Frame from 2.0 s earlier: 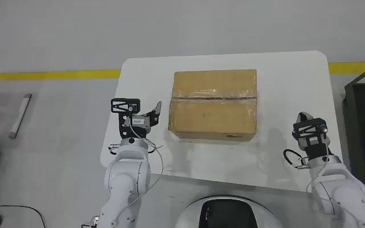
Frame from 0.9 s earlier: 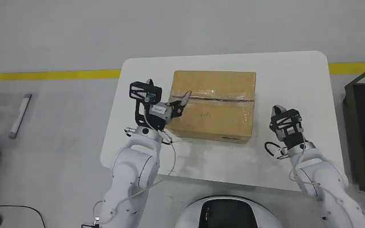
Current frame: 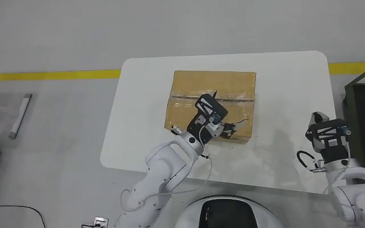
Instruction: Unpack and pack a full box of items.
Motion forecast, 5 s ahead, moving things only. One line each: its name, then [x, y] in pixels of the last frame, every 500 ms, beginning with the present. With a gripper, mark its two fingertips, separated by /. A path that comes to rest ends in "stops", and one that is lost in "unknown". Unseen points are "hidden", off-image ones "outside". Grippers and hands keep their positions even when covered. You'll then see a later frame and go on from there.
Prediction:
clear packing tape strip: [212, 99] [212, 99] [212, 99] [211, 99] [195, 93] [164, 89] [149, 89] [174, 96] stops
robot's left gripper: [212, 90]/[249, 123] [233, 86]/[252, 124] [234, 84]/[239, 108] [237, 97]/[237, 98] [216, 83]/[216, 83] [141, 81]/[141, 81] [117, 89]/[118, 90] [103, 85]/[127, 101] [164, 77]/[196, 104] [158, 74]/[182, 101] [139, 77]/[168, 100]

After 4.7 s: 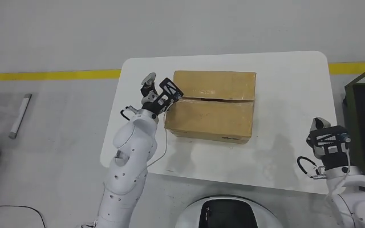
clear packing tape strip: [174, 96] [176, 96] [178, 96] [179, 97] [176, 99] [165, 99] [154, 99] [155, 102] [160, 108] stops
robot's left gripper: [148, 73]/[174, 99] [142, 85]/[177, 100] [153, 93]/[188, 100] [161, 81]/[192, 98] [183, 87]/[184, 88] [157, 80]/[157, 80] [136, 84]/[136, 85] [115, 84]/[147, 102] [107, 83]/[142, 103] [180, 64]/[212, 99] [214, 79]/[231, 116]
robot's right gripper: [313, 119]/[313, 119] [311, 119]/[311, 119] [310, 119]/[310, 119] [311, 119]/[311, 119] [310, 118]/[311, 117] [310, 117]/[311, 117] [310, 115]/[310, 114] [279, 99]/[279, 99] [247, 122]/[247, 121] [291, 109]/[291, 109] [305, 117]/[306, 117]

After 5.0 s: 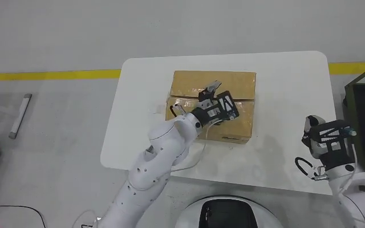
brown cardboard box: [211, 107] [211, 107] [212, 112] [213, 120] [216, 112] [217, 107] [214, 106] [210, 104] stops
robot's left gripper: [214, 79]/[231, 116] [209, 73]/[217, 104] [218, 91]/[218, 92] [220, 89]/[222, 97] [232, 41]/[236, 80] [238, 36]/[242, 75] [188, 49]/[211, 88] [162, 74]/[192, 108] [165, 76]/[195, 110] stops
robot's right gripper: [305, 117]/[306, 117] [307, 117]/[308, 117] [306, 118]/[306, 118] [310, 119]/[310, 119] [318, 119]/[319, 118] [310, 124]/[311, 124] [263, 123]/[263, 123] [250, 110]/[250, 109] [260, 93]/[260, 93] [238, 118]/[251, 107] [237, 123]/[248, 112]

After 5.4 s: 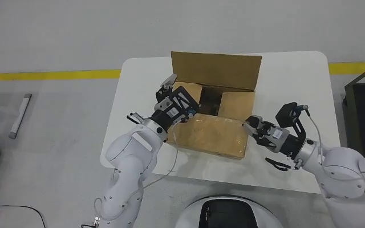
brown cardboard box: [210, 105] [209, 101] [208, 99] [208, 108] [208, 121] [210, 118] [215, 109] [220, 100] [220, 103] [219, 106] [219, 108]
robot's left gripper: [170, 74]/[199, 108] [166, 64]/[196, 100] [186, 67]/[205, 108] [197, 84]/[207, 128] [198, 86]/[208, 130] [195, 85]/[207, 129] [194, 85]/[206, 128] [192, 87]/[203, 131] [198, 97]/[208, 142] [202, 112]/[210, 156] [190, 103]/[206, 147]
robot's right gripper: [241, 126]/[244, 122] [245, 121]/[245, 120] [244, 132]/[244, 132] [255, 123]/[267, 110] [253, 123]/[271, 104] [238, 127]/[263, 92] [235, 101]/[249, 84] [260, 71]/[260, 71] [267, 68]/[267, 68] [269, 65]/[269, 65] [273, 69]/[311, 53]

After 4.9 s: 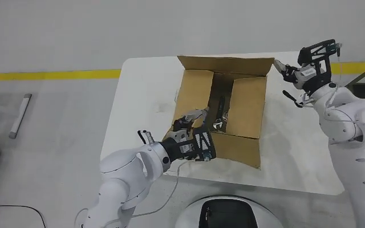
brown cardboard box: [219, 108] [219, 108] [219, 108] [219, 106] [221, 98] [221, 95] [221, 96] stops
robot's left gripper: [195, 108]/[208, 151] [178, 85]/[199, 129] [195, 82]/[218, 123] [189, 85]/[212, 124] [189, 85]/[212, 124] [189, 85]/[212, 124] [190, 85]/[215, 124] [210, 88]/[225, 124] [208, 97]/[211, 107] [211, 91]/[220, 119] [207, 87]/[220, 122]
robot's right gripper: [271, 64]/[303, 52] [257, 96]/[286, 78] [265, 91]/[265, 91] [244, 77]/[245, 77] [242, 57]/[242, 57] [236, 56]/[237, 56] [260, 39]/[260, 39] [287, 54]/[288, 54] [266, 65]/[266, 65] [262, 66]/[262, 66] [272, 67]/[273, 67]

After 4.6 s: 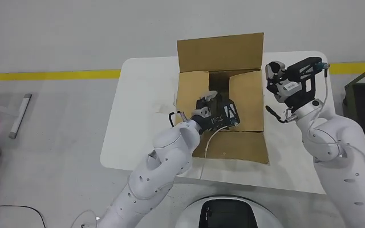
brown cardboard box: [221, 98] [221, 98] [221, 98] [218, 98] [212, 98] [211, 98] [209, 97] stops
robot's left gripper: [209, 89]/[220, 121] [207, 87]/[219, 122] [200, 89]/[207, 122] [195, 102]/[196, 106] [187, 95]/[188, 98] [158, 66]/[176, 98] [137, 65]/[158, 97] [117, 65]/[140, 97] [117, 74]/[140, 103] [113, 63]/[142, 95] [161, 55]/[192, 92]
robot's right gripper: [265, 66]/[265, 66] [271, 67]/[271, 67] [265, 67]/[265, 67] [255, 74]/[256, 74] [242, 87]/[242, 87] [241, 89]/[242, 89] [240, 92]/[240, 92] [240, 96]/[240, 96] [253, 80]/[254, 80] [270, 89]/[271, 89] [255, 86]/[255, 86]

